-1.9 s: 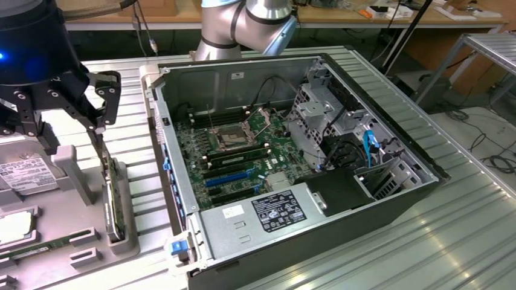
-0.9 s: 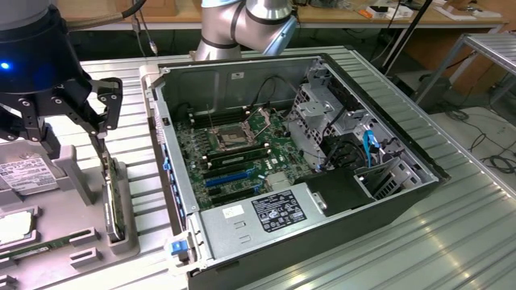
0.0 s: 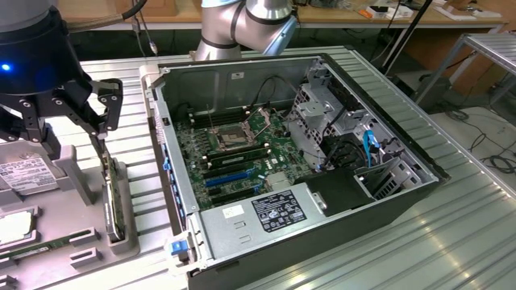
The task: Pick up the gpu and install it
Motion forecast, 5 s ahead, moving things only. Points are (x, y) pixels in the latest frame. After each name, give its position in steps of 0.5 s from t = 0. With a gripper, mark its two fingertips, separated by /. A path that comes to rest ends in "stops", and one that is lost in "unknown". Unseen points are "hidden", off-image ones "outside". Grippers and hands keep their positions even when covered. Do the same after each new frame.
gripper: (100, 147)/(60, 153) (100, 148)/(60, 153) (101, 150)/(62, 155) (102, 151)/(62, 157) (102, 153)/(63, 158) (103, 154)/(64, 160) (104, 156)/(65, 162) (104, 157)/(66, 163) (105, 159)/(67, 164) stops

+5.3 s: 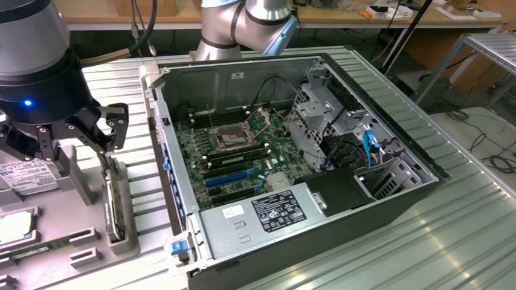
gripper: (106, 163)/(70, 168) (107, 164)/(70, 170) (107, 165)/(71, 171) (108, 167)/(72, 173) (109, 169)/(73, 174) (109, 170)/(74, 176) (111, 173)/(76, 179) (112, 177)/(78, 183) (114, 181)/(81, 187) (115, 185)/(83, 190) (118, 190)/(86, 195)

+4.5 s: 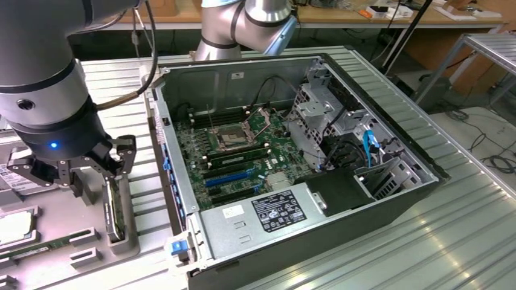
gripper: (115, 185)/(83, 190) (118, 190)/(86, 195) (120, 196)/(89, 201) (123, 197)/(93, 202) (125, 197)/(95, 203) (125, 197)/(95, 203) (125, 198)/(95, 203) (125, 198)/(95, 203) (120, 199)/(100, 203) (118, 200)/(104, 202) (119, 200)/(105, 202)

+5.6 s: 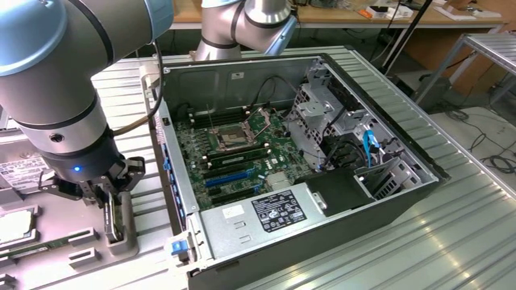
gripper: (118, 200)/(105, 202) (118, 200)/(106, 202) (118, 200)/(106, 202) (118, 200)/(106, 202) (118, 200)/(106, 202) (117, 199)/(105, 201) (116, 197)/(104, 199) (115, 195)/(103, 197) (114, 193)/(102, 196) (113, 192)/(101, 194) (112, 190)/(100, 192)

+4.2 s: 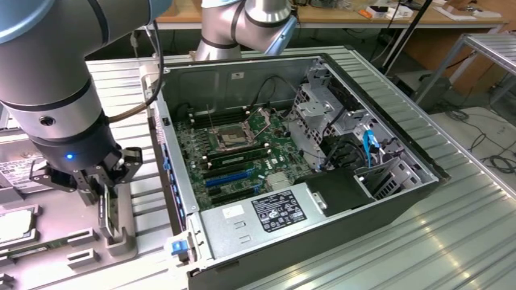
graphics card: (107, 197) (106, 195) (105, 193) (104, 192) (102, 189) (101, 187) (100, 185) (98, 182) (96, 178) (93, 172) (90, 167)
gripper: (114, 193)/(102, 195) (113, 191)/(100, 193) (112, 189)/(99, 191) (111, 187)/(98, 189) (110, 185)/(97, 187) (110, 185)/(97, 187) (109, 183)/(96, 185) (106, 177)/(93, 179) (104, 172)/(90, 175) (101, 166)/(87, 169) (99, 161)/(84, 163)

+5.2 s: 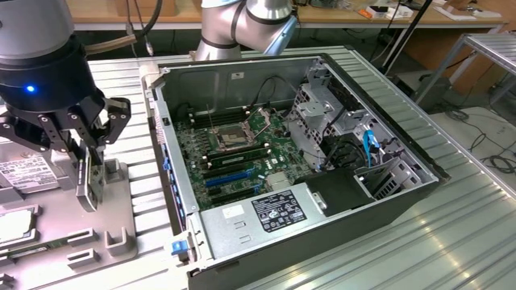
graphics card: (89, 165) (87, 161) (85, 157) (83, 154) (81, 150) (78, 144) (76, 138) (74, 134) (74, 132) (76, 131) (87, 130)
gripper: (98, 159)/(83, 161) (96, 155)/(81, 157) (94, 150)/(78, 152) (92, 146)/(76, 148) (90, 141)/(73, 143) (88, 137)/(71, 138) (85, 129)/(67, 131) (82, 123)/(64, 125) (81, 122)/(63, 123) (82, 121)/(64, 123) (92, 120)/(75, 122)

